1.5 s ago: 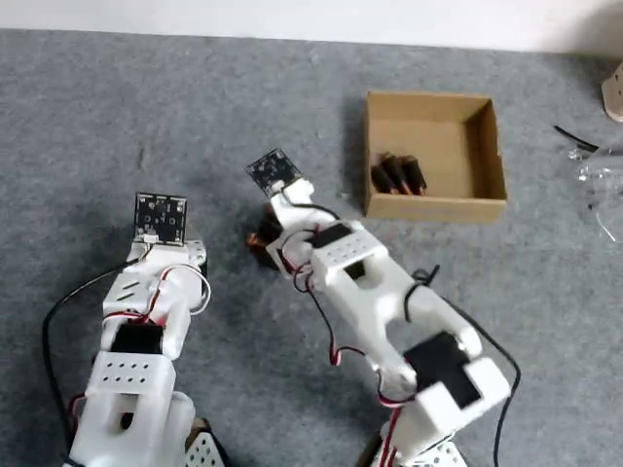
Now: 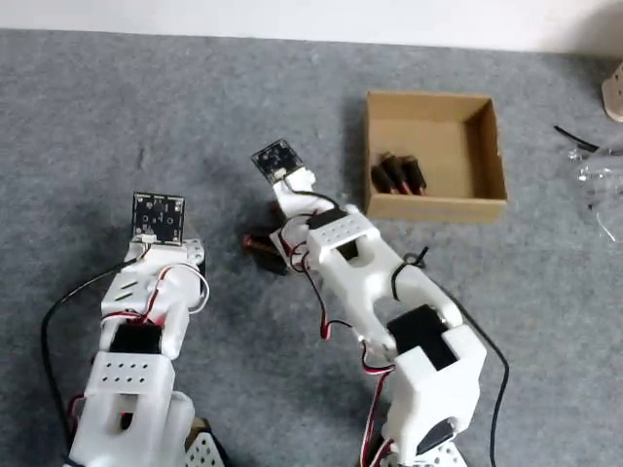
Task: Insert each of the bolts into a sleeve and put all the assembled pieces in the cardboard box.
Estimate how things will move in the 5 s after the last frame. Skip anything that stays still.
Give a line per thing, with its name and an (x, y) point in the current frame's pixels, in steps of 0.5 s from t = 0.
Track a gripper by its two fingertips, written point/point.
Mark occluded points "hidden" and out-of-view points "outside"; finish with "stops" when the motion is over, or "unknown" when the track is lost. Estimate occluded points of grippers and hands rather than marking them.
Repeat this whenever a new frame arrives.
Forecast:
copper bolt: (297, 226) (286, 254) (274, 282) (259, 317) (253, 331) (259, 317) stops
black sleeve: (271, 234) (268, 235) (265, 236) (264, 236) (264, 236) (264, 236) hidden hidden hidden hidden (300, 243)
left gripper: (179, 229)/(187, 229) (179, 228)/(187, 228) (179, 228)/(187, 228) (170, 228)/(178, 228) (152, 227)/(160, 226) (139, 224)/(147, 223) stops
right gripper: (291, 231)/(299, 220) (281, 260)/(289, 249) (272, 289)/(279, 279) (257, 324)/(265, 313) (251, 337)/(261, 323) (258, 299)/(272, 281) (258, 253)/(272, 234) (257, 242)/(271, 222) (263, 245)/(272, 227) (267, 243)/(274, 228) (296, 251)/(309, 238)

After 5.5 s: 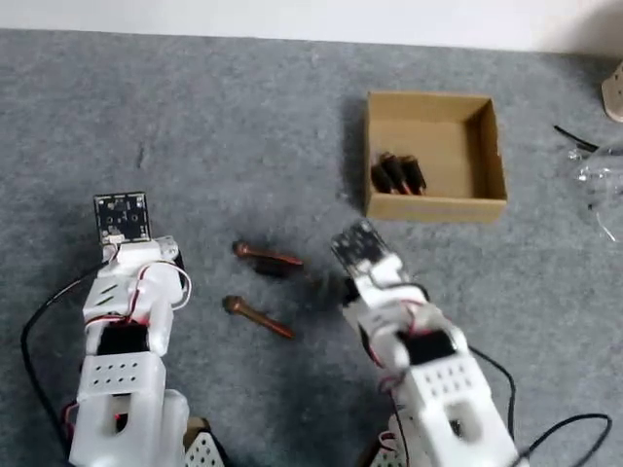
copper bolt: (259, 317) (259, 317) (259, 317) (259, 317) (259, 317) (259, 317) (261, 312) (266, 306) (264, 306) (257, 310) (249, 314)
black sleeve: (356, 289) (372, 273) stops
left gripper: (147, 233)/(155, 233) (202, 266)/(210, 267) (216, 290)/(232, 283) (226, 303)/(245, 290) (227, 313)/(248, 298) (231, 317)/(251, 299) (238, 311)/(256, 294) (244, 306)/(261, 290) (244, 303)/(257, 291) (239, 303)/(252, 293) (234, 303)/(246, 295)
right gripper: (349, 296)/(366, 286) (363, 280)/(382, 271) stops

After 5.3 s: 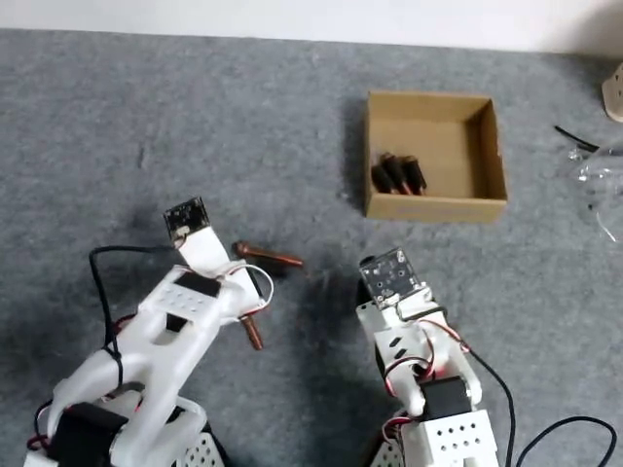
copper bolt: (244, 316) (213, 266) (182, 215) (157, 240) (133, 265) (150, 268) (232, 238) (237, 222) (264, 231) (277, 239) (285, 246)
black sleeve: (373, 272) (373, 272) (373, 272) (373, 272) (373, 272) (373, 272) (373, 272) (329, 262) (304, 275) (302, 273) (306, 268)
left gripper: (231, 303)/(243, 297) (201, 249)/(215, 244) (171, 195)/(186, 192) (145, 222)/(162, 217) (118, 250)/(137, 242) (134, 253)/(154, 244) (213, 220)/(231, 212) (214, 206)/(232, 197) (241, 211)/(258, 203) (253, 219)/(270, 210) (261, 227)/(278, 218)
right gripper: (364, 279)/(383, 270) (364, 279)/(383, 270) (364, 279)/(383, 270) (364, 279)/(383, 270) (364, 279)/(383, 270) (364, 279)/(383, 270) (364, 279)/(383, 270) (319, 269)/(339, 255) (293, 280)/(311, 265) (291, 278)/(309, 263) (295, 272)/(313, 257)

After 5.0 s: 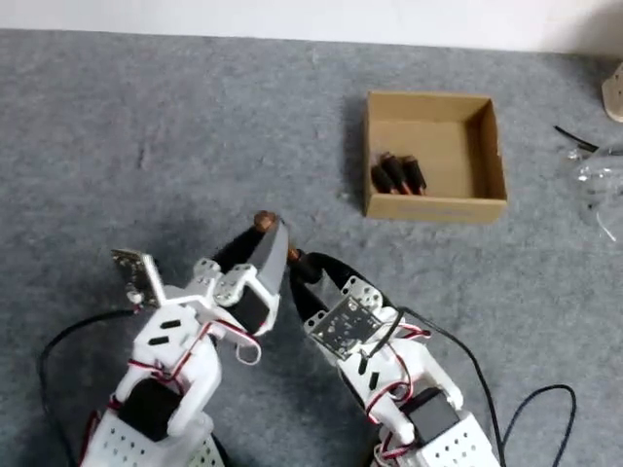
copper bolt: (285, 246) (295, 252) (306, 258) (323, 261) (337, 256) (359, 248) (371, 244) (376, 229) (383, 198) (390, 168) (409, 157)
black sleeve: (306, 268) (310, 267) (314, 267) (323, 261) (334, 253) (357, 245) (369, 241) (374, 225) (381, 192) (388, 159) (408, 148)
left gripper: (261, 227)/(278, 218) (271, 234)/(292, 227) (280, 242)/(306, 235) (253, 232)/(296, 229) (208, 215)/(226, 207) (209, 230)/(216, 230) (209, 233)/(216, 234) (209, 225)/(216, 226) stops
right gripper: (295, 272)/(313, 257) (299, 274)/(320, 256) (303, 276)/(326, 255) (312, 270)/(335, 251) (322, 257)/(342, 242) (345, 248)/(367, 235) (357, 243)/(379, 232) (361, 228)/(384, 217) (369, 196)/(391, 189) (377, 164)/(399, 160) (396, 153)/(419, 151)

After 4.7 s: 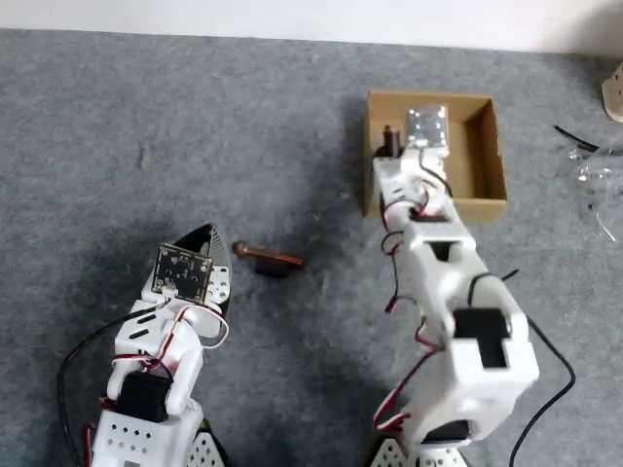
copper bolt: (392, 156) (415, 155) hidden (450, 171) stops
black sleeve: (391, 146) (415, 147) hidden (451, 161) stops
black sleeve: (271, 267) (271, 267) (271, 267) (271, 267) hidden hidden hidden hidden hidden (311, 287) (361, 302)
left gripper: (209, 225)/(216, 226) (209, 225)/(216, 226) (209, 225)/(216, 226) (190, 222)/(197, 222) (174, 221)/(181, 221) (163, 221)/(170, 220) (152, 221)/(160, 220) stops
right gripper: (380, 152)/(402, 149) (403, 151)/(426, 149) (429, 162)/(457, 162) (345, 205)/(368, 197) (292, 237)/(311, 223) (279, 258)/(295, 240) (267, 279)/(278, 257) (265, 275)/(275, 256) (269, 276)/(278, 261) (302, 291)/(317, 278) (353, 306)/(370, 297)

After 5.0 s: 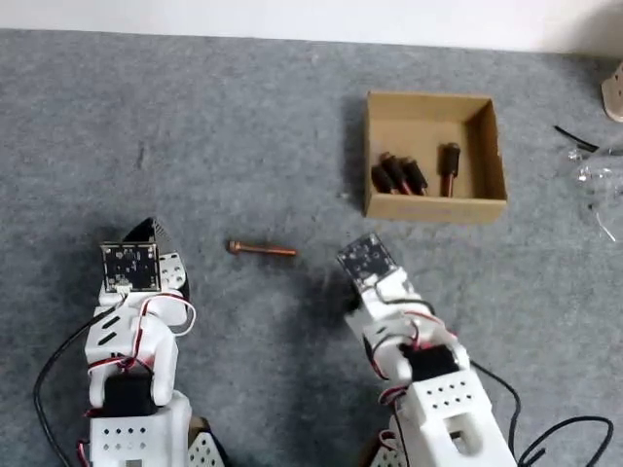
black sleeve: (361, 302) hidden hidden hidden hidden hidden hidden hidden hidden (389, 294) (389, 283)
left gripper: (150, 218)/(158, 218) (152, 218)/(160, 218) (153, 218)/(161, 218) (153, 218)/(161, 218) (153, 218)/(161, 218) (153, 218)/(161, 218) (153, 218)/(161, 218) (153, 218)/(161, 218) (153, 218)/(161, 218) (156, 216)/(164, 216) (201, 225)/(208, 226)
right gripper: (353, 306)/(370, 297) (362, 311)/(380, 302) (361, 318)/(378, 309) (353, 315)/(371, 305) (356, 306)/(373, 297) (358, 305)/(376, 295) (357, 304)/(375, 295) (358, 303)/(375, 293) (364, 297)/(382, 288) (380, 296)/(398, 290) (379, 290)/(399, 284)

